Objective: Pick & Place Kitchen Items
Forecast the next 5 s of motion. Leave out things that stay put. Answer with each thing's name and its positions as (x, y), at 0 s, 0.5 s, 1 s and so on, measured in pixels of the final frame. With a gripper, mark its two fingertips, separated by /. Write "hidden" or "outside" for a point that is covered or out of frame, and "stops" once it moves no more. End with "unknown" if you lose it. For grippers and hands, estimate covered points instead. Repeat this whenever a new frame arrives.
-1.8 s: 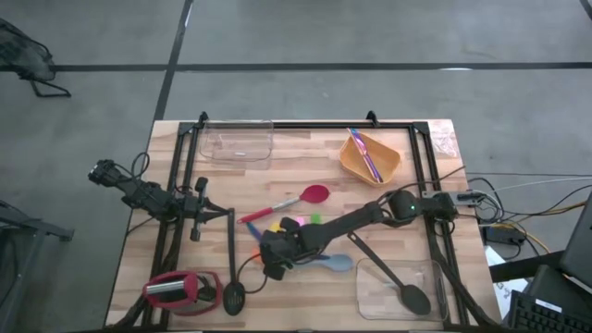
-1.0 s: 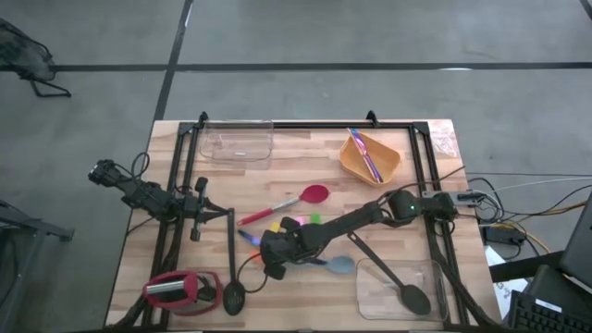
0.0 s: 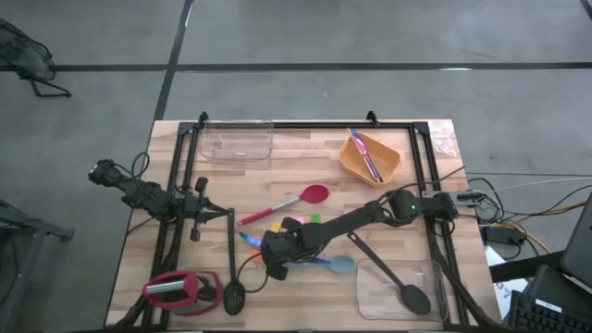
iridescent table knife: (271, 249) (271, 249) (270, 249) (271, 249) (272, 249) (276, 243) (288, 225) (301, 199) (321, 175) (349, 156) (363, 150)
robot's right gripper: (272, 251)/(274, 246) (273, 253)/(274, 247) (273, 251)/(274, 250) (274, 251)/(275, 250) (275, 250)/(276, 248) (276, 243)/(277, 241) (288, 223)/(289, 221) (306, 197)/(307, 195) (323, 175)/(325, 173) (352, 158)/(354, 156) (364, 152)/(367, 150)

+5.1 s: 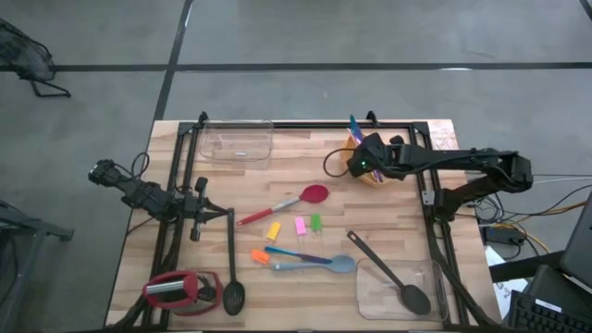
robot's left gripper: (228, 212)/(228, 213) (228, 212)/(228, 213) (228, 212)/(228, 214) (228, 212)/(228, 213) (228, 212)/(228, 213) (227, 206)/(226, 208) (221, 189)/(221, 191) (245, 197)/(246, 207) (271, 222)/(273, 235) (287, 241)/(287, 254) (287, 246)/(287, 259)
robot's right gripper: (365, 150)/(367, 149) (368, 154)/(370, 153) (367, 158)/(371, 157) (353, 158)/(361, 152) (337, 177)/(344, 167) (329, 183)/(333, 174) (328, 198)/(328, 197) (326, 195)/(326, 195) (325, 192)/(325, 192) stops

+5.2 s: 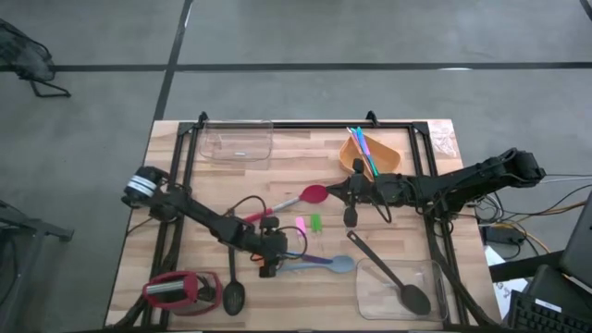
iridescent table knife: (299, 256) (300, 254) (301, 247) (303, 229) (305, 215) (311, 212) (317, 209) (318, 207) (319, 207) (322, 193) (332, 175)
robot's left gripper: (286, 246)/(286, 258) (287, 251)/(287, 253) (290, 243)/(290, 245) (288, 214)/(288, 217) (293, 208)/(292, 210) (296, 204)/(295, 207) (298, 199)/(298, 201) (299, 198)/(298, 200) (299, 197)/(299, 201) (298, 190)/(299, 201) (295, 190)/(296, 201)
robot's right gripper: (325, 188)/(325, 188) (325, 188)/(325, 188) (325, 188)/(325, 188) (326, 207)/(326, 205) (329, 217)/(328, 210) (328, 217)/(328, 210) (329, 216)/(329, 211) (328, 213)/(329, 212) (328, 211)/(328, 211) (328, 201)/(328, 201) (341, 181)/(341, 181)

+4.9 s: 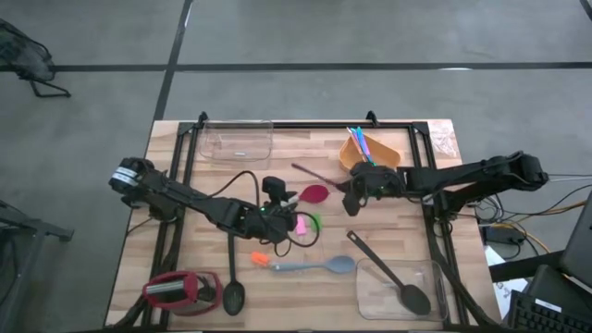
iridescent table knife: (326, 179) (355, 157) stops
robot's left gripper: (296, 190)/(297, 201) (294, 191)/(295, 202) (294, 191)/(295, 202) (293, 191)/(295, 202) (293, 192)/(295, 203) (293, 192)/(295, 203) (296, 202)/(297, 213) (288, 203)/(289, 214) (280, 197)/(282, 208) (279, 193)/(282, 203) (280, 199)/(283, 209)
robot's right gripper: (336, 187)/(336, 187) (361, 165)/(362, 165) (366, 160)/(366, 160) (367, 163)/(367, 163) (367, 167)/(368, 167) (364, 168)/(369, 165) (343, 182)/(347, 176) (329, 192)/(330, 184) (326, 199)/(327, 193) stops

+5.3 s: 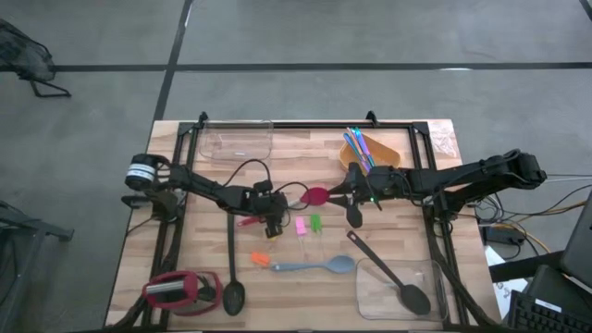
red serving spoon: (287, 206) (290, 207) (293, 208) (297, 205) (300, 204) (300, 204) (303, 203) (309, 204) (329, 218) (349, 233) (368, 260)
robot's left gripper: (281, 204)/(284, 214) (284, 207)/(285, 211) (289, 206)/(289, 209) (292, 203)/(292, 206) (294, 202)/(294, 205) (295, 200)/(295, 203) (296, 200)/(296, 204) (303, 187)/(303, 199) (306, 198)/(306, 213) (301, 206)/(301, 222) (301, 206)/(301, 222)
robot's right gripper: (326, 199)/(326, 193) (326, 200)/(327, 193) (329, 203)/(330, 196) (330, 210)/(331, 202) (330, 208)/(332, 200) (324, 208)/(327, 198) (328, 205)/(329, 203) (339, 204)/(339, 203) (359, 218)/(359, 217) (380, 245)/(381, 244) (398, 273)/(398, 272)

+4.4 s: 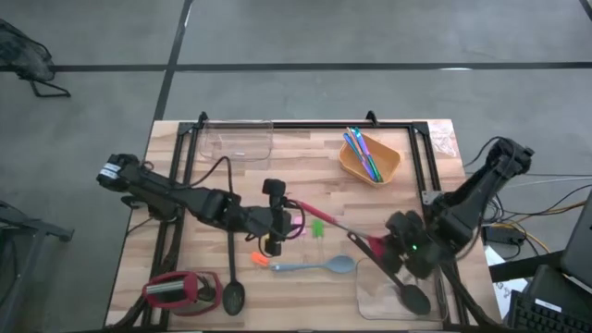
red serving spoon: (347, 229) (366, 256) (383, 267) (393, 268) (389, 282) stops
blue silicone spoon: (316, 265) (316, 265) (316, 265) (316, 265) (316, 265) (316, 265) (316, 265) (316, 265) (315, 267) (313, 258) (313, 244)
robot's left gripper: (302, 206)/(301, 222) (301, 206)/(301, 222) (302, 206)/(302, 222) (302, 206)/(302, 222) (300, 207)/(300, 223) (295, 222)/(295, 237) (302, 246)/(301, 260) (308, 261)/(306, 275) (305, 264)/(304, 268) (303, 250)/(302, 254) (298, 234)/(298, 239)
robot's right gripper: (378, 241)/(379, 240) (397, 270)/(397, 269) (406, 284)/(407, 282) (408, 299)/(412, 291) (409, 298)/(414, 286) (395, 279)/(399, 269) (381, 262)/(384, 253) (376, 255)/(379, 247) (376, 254)/(379, 248) (376, 253)/(377, 249) (364, 250)/(369, 241)

